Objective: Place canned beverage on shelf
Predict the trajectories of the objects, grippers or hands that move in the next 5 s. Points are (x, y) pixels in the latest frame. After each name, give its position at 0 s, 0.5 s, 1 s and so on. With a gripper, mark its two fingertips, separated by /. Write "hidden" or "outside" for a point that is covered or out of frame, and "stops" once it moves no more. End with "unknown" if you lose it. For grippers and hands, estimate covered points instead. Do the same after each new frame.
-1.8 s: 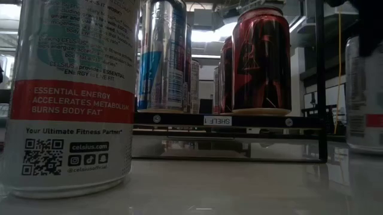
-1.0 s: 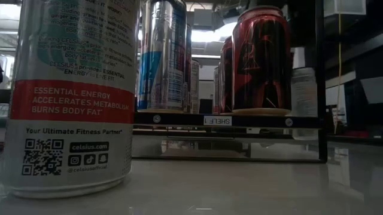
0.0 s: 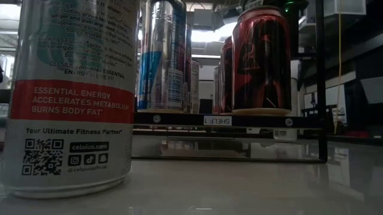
right gripper: (274, 82)/(296, 82) (274, 84)/(296, 84) (273, 80)/(295, 80) (269, 61)/(289, 61) (266, 53)/(289, 53) (266, 56)/(289, 56) (266, 61)/(289, 61) (266, 66)/(289, 66) (266, 72)/(289, 72) (267, 78)/(291, 78) (269, 83)/(292, 83)

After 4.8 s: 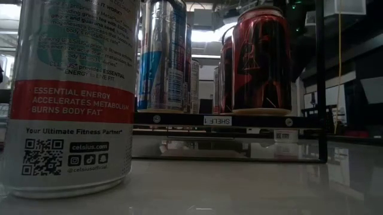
white Celsius can: (286, 111) (286, 111) (286, 111) (286, 111) hidden hidden hidden hidden (222, 91) stops
right gripper: (268, 81)/(292, 81) (270, 86)/(292, 86) (271, 91)/(293, 91) (270, 92)/(292, 92) (259, 73)/(284, 73) (249, 68)/(274, 68) (239, 66)/(262, 66) (228, 65)/(251, 65) (223, 67)/(244, 67) stops

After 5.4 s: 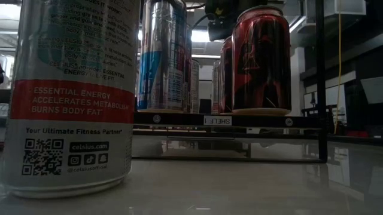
right gripper: (221, 67)/(242, 67) (222, 65)/(243, 65) (223, 63)/(244, 63) (224, 63)/(247, 63) (227, 62)/(251, 62) outside outside outside outside outside outside

